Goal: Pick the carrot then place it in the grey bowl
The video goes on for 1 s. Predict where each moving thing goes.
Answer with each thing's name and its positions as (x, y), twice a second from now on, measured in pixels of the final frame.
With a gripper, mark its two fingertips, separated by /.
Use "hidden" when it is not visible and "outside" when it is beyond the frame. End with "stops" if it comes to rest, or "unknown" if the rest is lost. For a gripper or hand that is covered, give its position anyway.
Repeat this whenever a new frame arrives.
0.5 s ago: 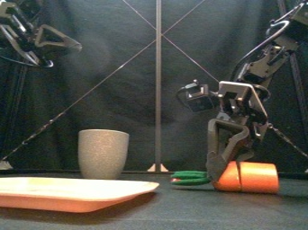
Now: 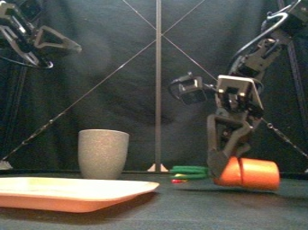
orange toy carrot with green leaves: (233, 173) (160, 110) (105, 102)
right gripper: (215, 179)/(223, 174) (148, 110)/(157, 107) (93, 99)/(105, 99)

